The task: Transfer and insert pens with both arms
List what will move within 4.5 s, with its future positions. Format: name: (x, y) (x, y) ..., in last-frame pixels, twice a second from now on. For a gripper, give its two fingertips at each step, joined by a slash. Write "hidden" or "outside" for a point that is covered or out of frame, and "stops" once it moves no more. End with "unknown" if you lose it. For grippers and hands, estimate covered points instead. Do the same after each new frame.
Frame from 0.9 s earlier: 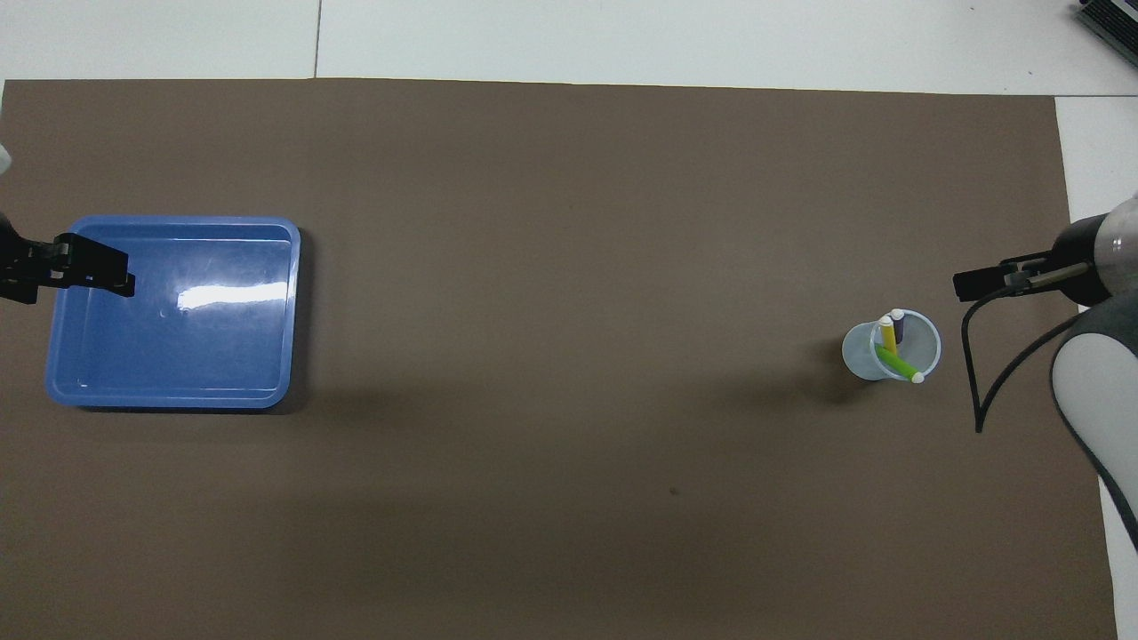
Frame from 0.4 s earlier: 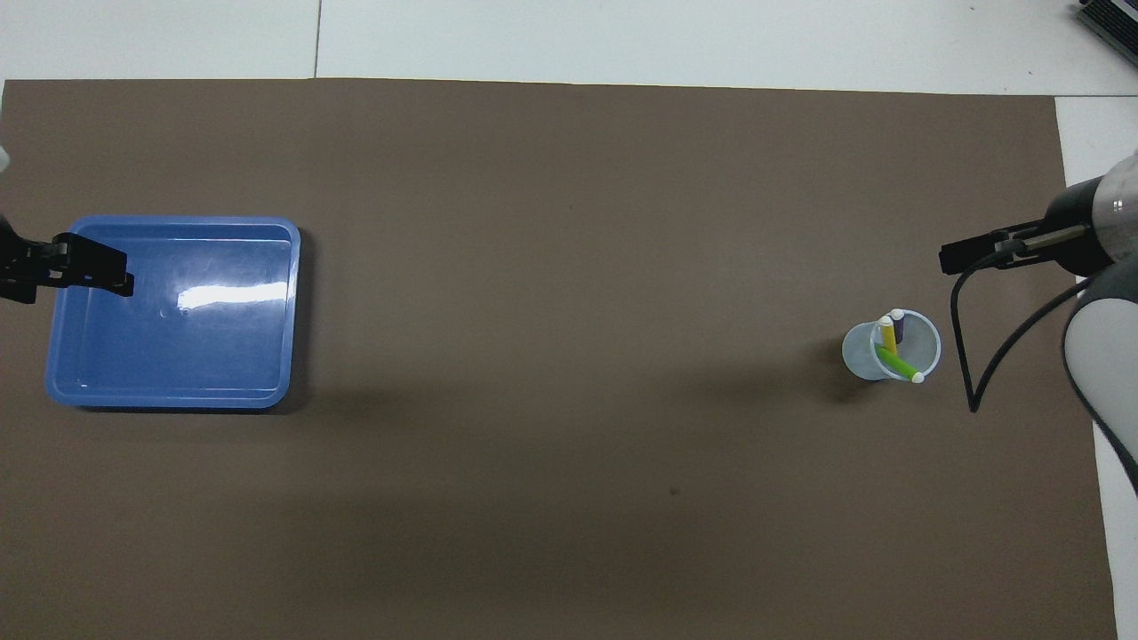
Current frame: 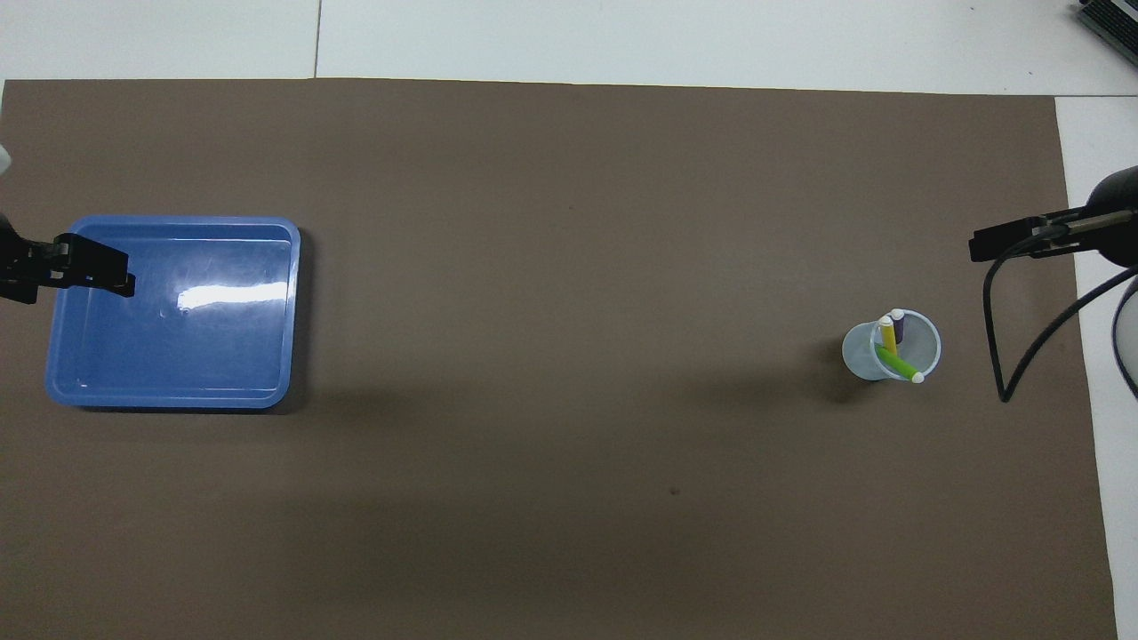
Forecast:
robot's left gripper: (124, 285)/(31, 292) (123, 285)/(30, 292) (123, 285)/(30, 292) (121, 288)/(28, 296) (121, 288)/(28, 296) (123, 294)/(31, 302) (149, 301)/(55, 303) stops
robot's right gripper: (1068, 237)/(976, 249) (1081, 235)/(989, 245) (1124, 241)/(1027, 249) (1118, 263)/(1021, 266) (1116, 265)/(1018, 263) (1121, 265)/(1023, 262) stops

